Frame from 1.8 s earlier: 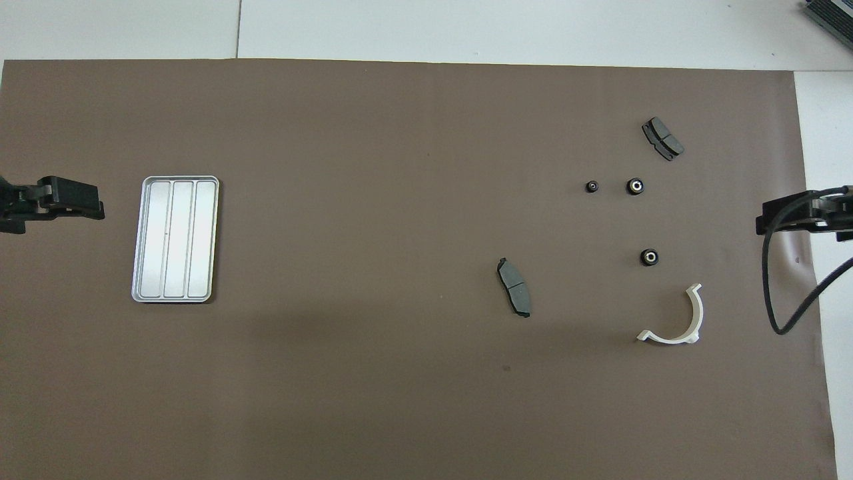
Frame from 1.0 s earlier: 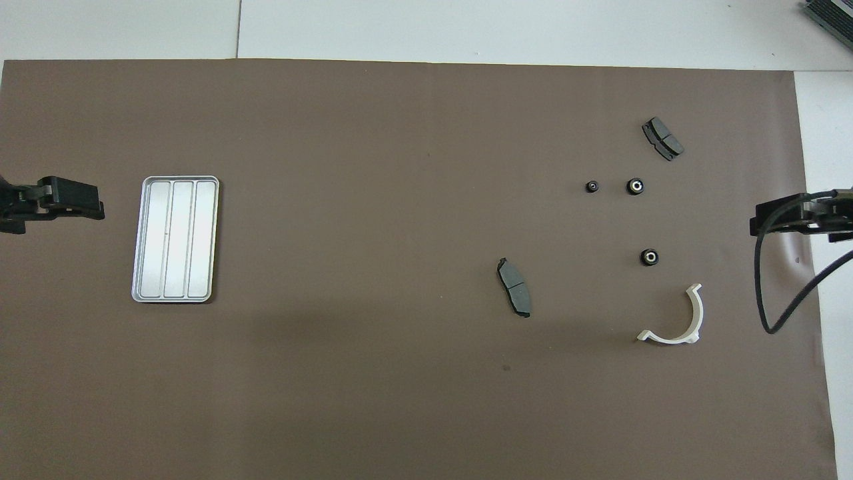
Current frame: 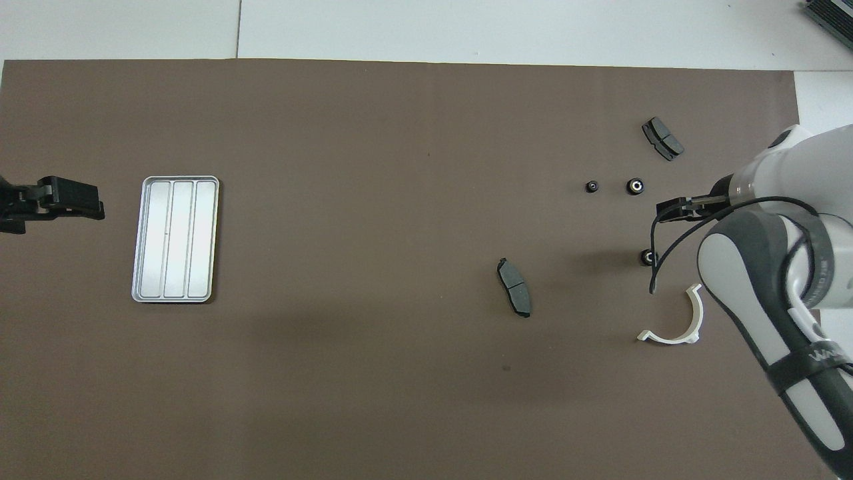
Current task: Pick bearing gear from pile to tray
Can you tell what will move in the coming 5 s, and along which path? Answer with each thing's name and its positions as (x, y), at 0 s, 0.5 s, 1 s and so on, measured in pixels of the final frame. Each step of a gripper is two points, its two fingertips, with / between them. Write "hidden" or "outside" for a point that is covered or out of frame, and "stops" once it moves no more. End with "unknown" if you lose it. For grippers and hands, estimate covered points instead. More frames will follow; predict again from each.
robot's left gripper: (94, 209)/(18, 223) (94, 209)/(18, 223) (94, 209)/(18, 223) (94, 209)/(18, 223) (94, 209)/(18, 223) (94, 209)/(18, 223) (94, 209)/(18, 223) (94, 209)/(18, 223) (94, 209)/(18, 223) (101, 210)/(26, 223) (110, 210)/(35, 219)
robot's right gripper: (716, 213)/(662, 216) (684, 236)/(637, 242) (682, 249)/(637, 255) (672, 256)/(637, 261) (664, 257)/(639, 261) (663, 255)/(639, 259) (663, 254)/(639, 257) (656, 251)/(640, 254) (657, 225)/(639, 227) (567, 190)/(548, 188) (466, 189)/(449, 184)

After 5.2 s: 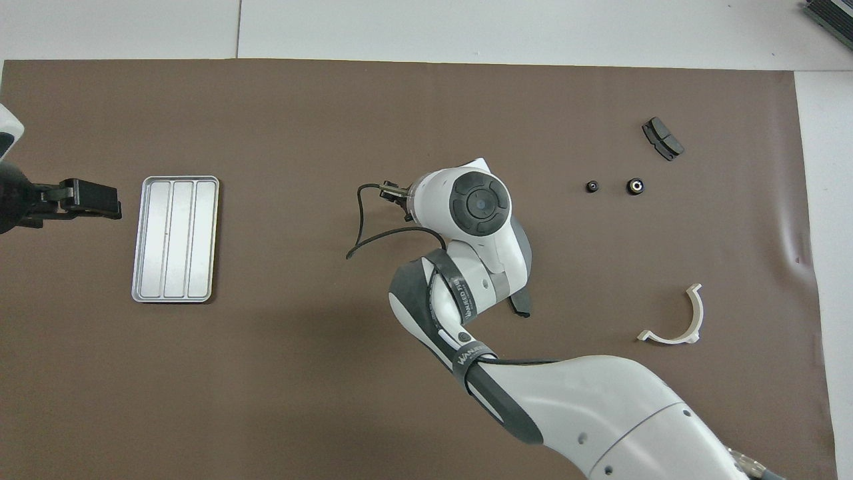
robot's left gripper: (112, 209)/(37, 218) (138, 204)/(66, 215) (231, 177)/(168, 194) (316, 158)/(257, 172) (376, 162)/(323, 173) (402, 165)/(353, 174) (408, 183)/(361, 190) (416, 199)/(369, 203) stops
robot's right gripper: (420, 204)/(404, 198) (411, 208)/(382, 198) (477, 173)/(432, 159) (608, 144)/(558, 142) (660, 171)/(613, 177) (658, 189)/(614, 197) (657, 186)/(614, 191) (654, 186)/(622, 189) (644, 186)/(628, 187) (645, 184)/(629, 186) (649, 194)/(632, 195)

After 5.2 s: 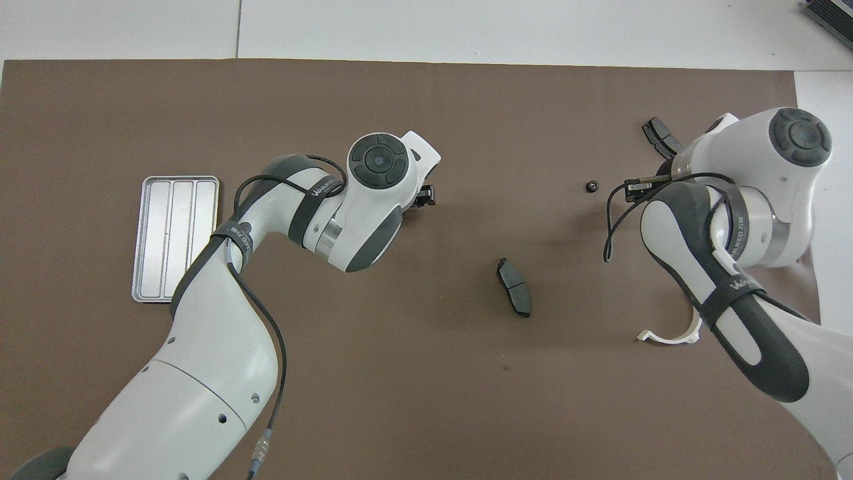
black bearing gear with silver centre: hidden hidden hidden hidden hidden (244, 168) (191, 192) (194, 208) (193, 208) (193, 208) hidden
robot's left gripper: (417, 200)/(372, 202) (416, 206)/(375, 208) (408, 208)/(385, 209) (401, 208)/(385, 209) (344, 177)/(326, 178) (229, 162)/(211, 159) (188, 197)/(172, 192) (195, 208)/(176, 203) (210, 200)/(177, 193) (284, 186)/(250, 185) (368, 196)/(334, 199)
robot's right gripper: (648, 195)/(630, 196) (645, 197)/(627, 198) (644, 197)/(627, 198) (644, 197)/(627, 198) (613, 200)/(595, 199) (505, 218)/(488, 215) (429, 244)/(413, 239) (412, 237)/(396, 232) (429, 233)/(387, 220) (543, 177)/(494, 166) (629, 164)/(580, 168)

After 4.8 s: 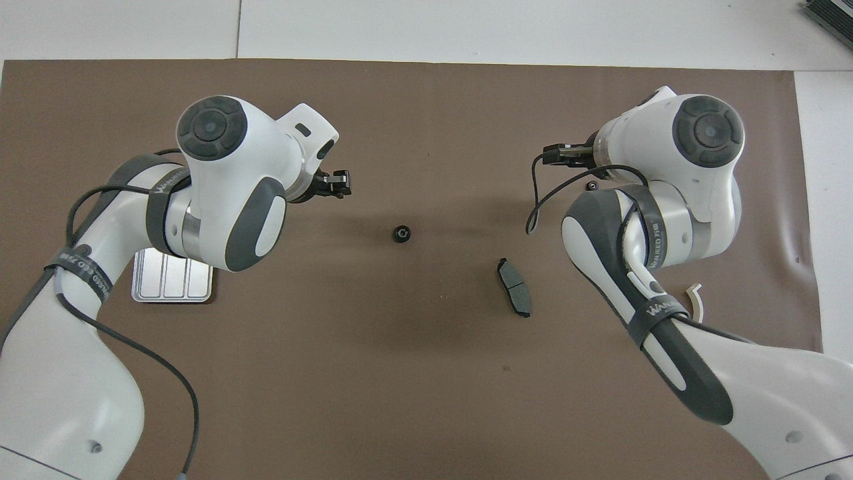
black bearing gear with silver centre: (401, 233) (401, 233) (401, 233) (401, 233) (401, 233) (401, 233) hidden hidden hidden hidden (245, 175)
robot's left gripper: (340, 190)/(306, 193) (390, 204)/(357, 208) (407, 210)/(376, 213) (408, 207)/(377, 210) (411, 215)/(381, 217) (417, 222)/(388, 224) (415, 231)/(388, 232) (413, 231)/(390, 232) (409, 232)/(393, 232) (379, 205)/(362, 207) (271, 175)/(254, 174)
robot's right gripper: (607, 161)/(557, 159) (629, 177)/(582, 186) (619, 181)/(575, 190) (609, 185)/(581, 191) (609, 185)/(585, 190) (607, 186)/(584, 189) (606, 186)/(585, 189) (601, 186)/(589, 188) (600, 182)/(589, 183) (602, 182)/(589, 182) (537, 192)/(525, 190)

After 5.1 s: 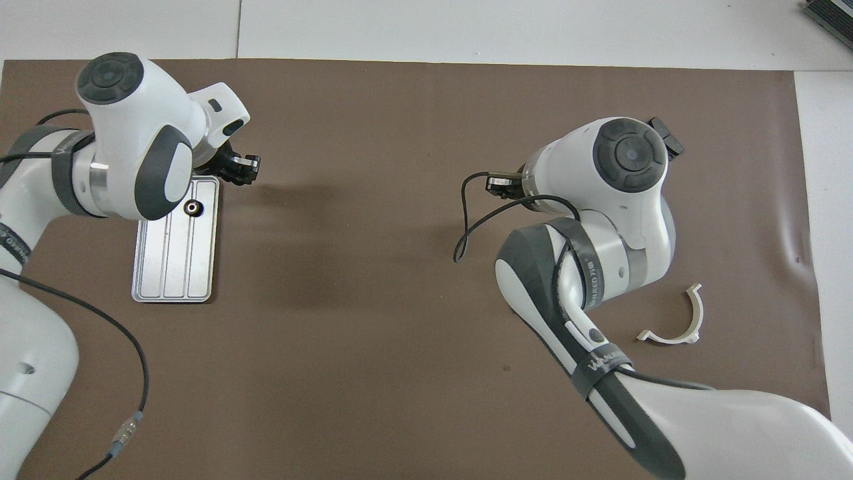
black bearing gear with silver centre: (245, 175) (179, 219) (184, 240) (187, 244) (187, 244) hidden hidden (187, 244) stops
robot's left gripper: (250, 176)/(232, 175) (182, 218)/(165, 213) (187, 242)/(171, 237) (190, 241)/(163, 234) (223, 225)/(194, 220) (314, 218)/(286, 218) (378, 207)/(351, 208) (405, 204)/(379, 205) (415, 216)/(391, 216) (413, 230)/(391, 230) (418, 237)/(396, 237)
robot's right gripper: (521, 195)/(508, 193) (435, 230)/(424, 227) (413, 238)/(402, 235) (438, 228)/(403, 221) (546, 170)/(495, 159) (660, 163)/(603, 154) (774, 180)/(709, 172) (842, 229)/(768, 221) (827, 235)/(753, 229) (833, 247)/(758, 241) (832, 246)/(757, 241)

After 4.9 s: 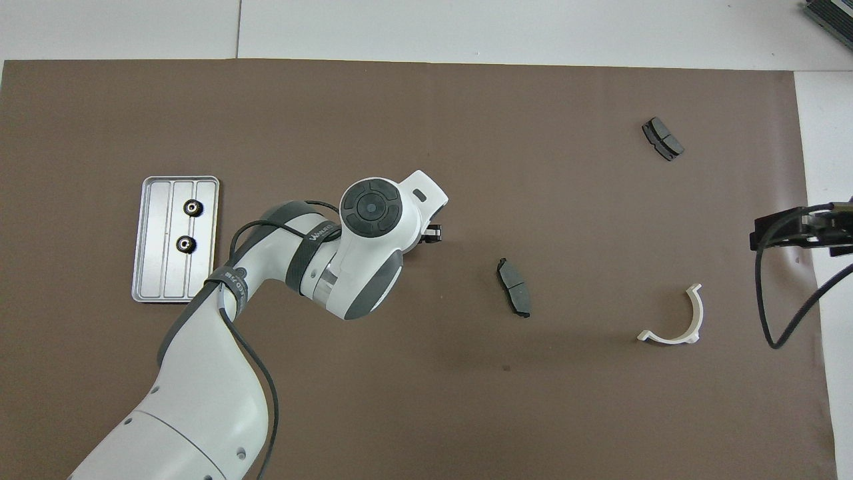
robot's left gripper: (418, 235)/(396, 235) (416, 238)/(395, 238) (413, 238)/(397, 238) (411, 238)/(399, 238) (403, 224)/(390, 224) (318, 187)/(306, 187) (202, 198)/(189, 197) (154, 219)/(142, 216) (160, 218)/(145, 215) (159, 212)/(126, 204) (141, 193)/(103, 186)

